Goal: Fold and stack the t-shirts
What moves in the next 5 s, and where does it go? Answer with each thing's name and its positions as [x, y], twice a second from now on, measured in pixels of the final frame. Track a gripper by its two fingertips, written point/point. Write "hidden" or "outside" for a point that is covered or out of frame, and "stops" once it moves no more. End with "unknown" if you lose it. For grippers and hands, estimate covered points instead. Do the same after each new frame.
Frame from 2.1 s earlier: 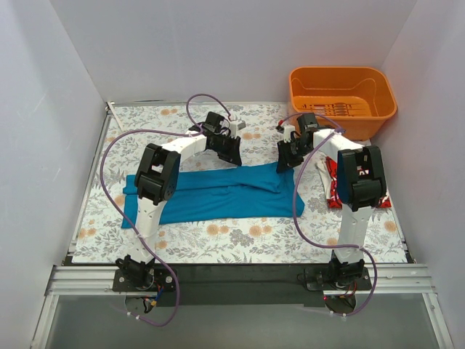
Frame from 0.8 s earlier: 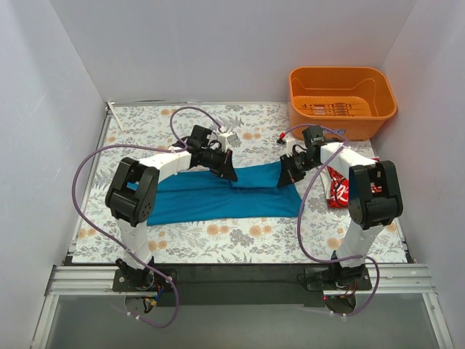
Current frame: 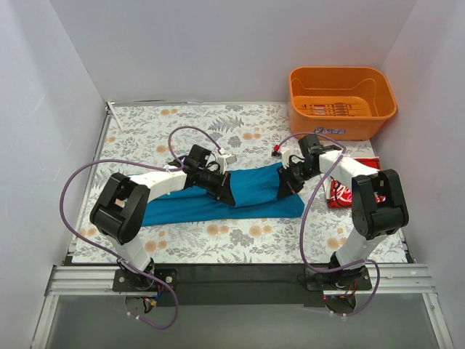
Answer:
teal t-shirt: [214, 196] [214, 196] [214, 196] [214, 196] [211, 194] [203, 187] [200, 181] [211, 186] [230, 196] stops
robot's left gripper: [235, 204]/[236, 204] [236, 193]/[237, 193] [230, 188]/[232, 189] [197, 178]/[202, 181] [170, 193]/[175, 195] [166, 206]/[170, 207] [181, 195]/[185, 197] [200, 211]/[202, 214] [237, 204]/[238, 207] [213, 142]/[218, 142] [210, 137]/[217, 137]
robot's right gripper: [278, 197]/[278, 197] [275, 188]/[275, 188] [275, 184]/[277, 183] [273, 181]/[276, 178] [272, 191]/[274, 189] [247, 136]/[249, 132] [251, 119]/[256, 113] [258, 127]/[263, 122] [264, 119]/[269, 115] [256, 148]/[259, 145] [258, 167]/[265, 162]

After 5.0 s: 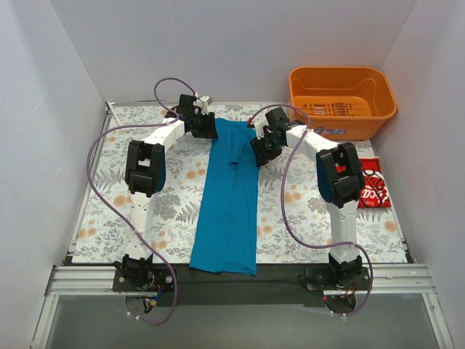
teal t-shirt: [230, 196] [230, 196] [229, 196] [229, 195] [229, 195] [229, 194] [233, 189] [233, 185] stops
robot's left gripper: [210, 137]/[218, 137] [213, 135]/[216, 136] [211, 135]/[212, 135] [206, 143]/[211, 143] [208, 156]/[213, 156] [208, 157]/[209, 157] [204, 154]/[205, 153] [199, 155]/[206, 154] [207, 178]/[212, 177] [207, 179]/[208, 179] [206, 181]/[209, 180]
robot's right gripper: [258, 165]/[265, 161] [260, 164]/[262, 162] [261, 156]/[261, 156] [255, 167]/[260, 165] [255, 169]/[256, 169] [258, 168]/[258, 168] [257, 159]/[257, 159] [255, 160]/[258, 158] [257, 174]/[259, 173] [259, 176]/[259, 176] [254, 181]/[257, 180]

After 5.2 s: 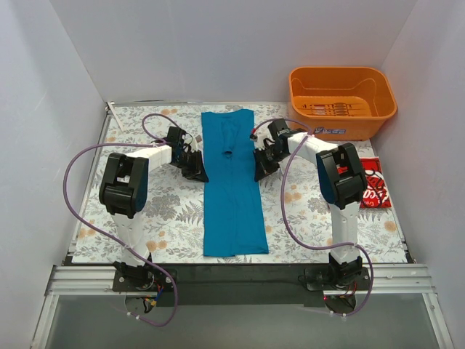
teal t-shirt: [233, 185] [233, 185] [233, 185] [233, 185] [233, 185] [233, 185] [233, 185] [232, 178] [231, 166] [231, 160] [231, 155]
robot's left gripper: [206, 181]/[208, 181] [205, 182]/[208, 181] [192, 145]/[206, 160] [214, 208]/[213, 235] [215, 245]/[212, 258] [213, 249]/[211, 258] [213, 252]/[213, 253] [218, 235]/[218, 236] [214, 191]/[214, 193] [213, 160]/[214, 161] [213, 154]/[213, 155]
robot's right gripper: [256, 180]/[256, 180] [254, 182]/[259, 180] [255, 152]/[267, 134] [253, 219]/[246, 193] [265, 254]/[258, 244] [264, 253]/[260, 245] [260, 247]/[260, 247] [257, 235]/[257, 235] [254, 191]/[254, 191] [252, 162]/[252, 162] [251, 156]/[251, 156]

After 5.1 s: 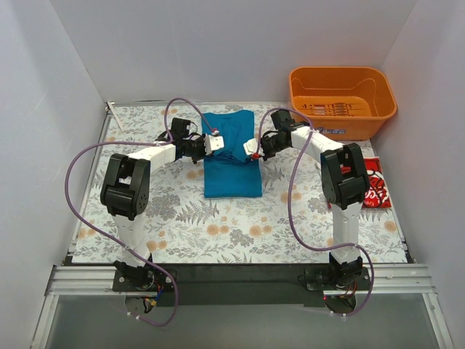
teal t-shirt: [231, 155] [231, 155] [231, 155] [231, 155] [230, 153] [228, 147] [225, 146] [225, 162] [229, 179] [230, 176] [228, 171]
robot's left gripper: [213, 154]/[213, 155] [210, 154]/[210, 156] [202, 146]/[206, 158] [213, 181]/[215, 193] [212, 191]/[213, 202] [212, 192]/[212, 193] [209, 167]/[210, 168] [206, 190]/[206, 192] [203, 178]/[203, 180] [205, 155]/[205, 156] [201, 150]/[201, 151]
robot's right gripper: [251, 156]/[251, 156] [250, 155]/[250, 155] [259, 161]/[255, 147] [254, 188]/[250, 181] [258, 200]/[254, 191] [255, 189]/[255, 189] [249, 157]/[249, 157] [255, 178]/[255, 178] [255, 171]/[255, 171] [253, 153]/[253, 153] [247, 146]/[247, 146]

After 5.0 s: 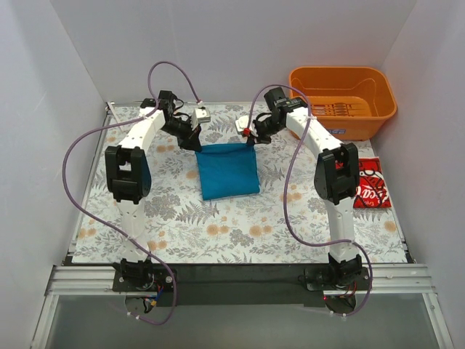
teal t-shirt: [228, 171] [228, 171] [230, 167] [231, 165] [235, 164] stops
robot's left gripper: [201, 150]/[201, 151] [203, 151]/[203, 152] [205, 145]/[205, 146] [209, 145]/[209, 147] [207, 144]/[210, 149] [203, 131]/[211, 134] [225, 169]/[229, 165] [219, 180]/[223, 174] [217, 166]/[224, 166] [253, 177]/[255, 192] [257, 181]/[258, 183]
robot's right gripper: [247, 145]/[247, 145] [247, 148]/[247, 148] [252, 142]/[252, 142] [255, 147]/[255, 147] [254, 146]/[253, 138] [247, 127]/[252, 115] [239, 162]/[241, 161] [247, 173]/[251, 174] [266, 181]/[270, 179] [273, 163]/[284, 166] [270, 162]/[282, 169]

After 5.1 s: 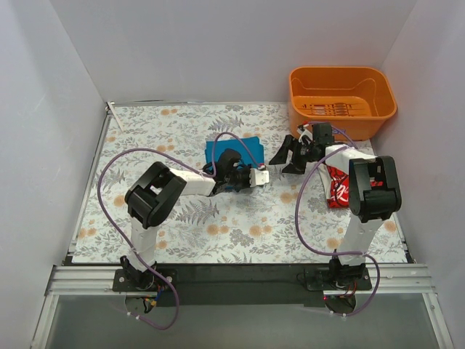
teal t-shirt: [235, 164] [242, 168] [253, 171] [267, 175] [295, 177] [310, 172] [323, 169] [334, 170] [344, 172] [351, 176] [354, 182]
robot's left gripper: [258, 181]/[258, 183] [264, 178]/[264, 180] [262, 182]/[263, 188] [249, 177]/[251, 188] [240, 185]/[244, 202] [238, 186]/[242, 204] [237, 185]/[242, 204] [237, 185]/[242, 204] [237, 187]/[241, 206] [236, 188]/[240, 207] [233, 186]/[238, 205]
robot's right gripper: [269, 163]/[282, 170] [256, 166]/[266, 175] [253, 176]/[253, 176] [275, 170]/[275, 170] [306, 169]/[306, 169] [316, 168]/[316, 168] [324, 163]/[324, 163] [336, 164]/[336, 164] [347, 167]/[347, 167] [361, 170]/[361, 170] [363, 178]/[384, 175]

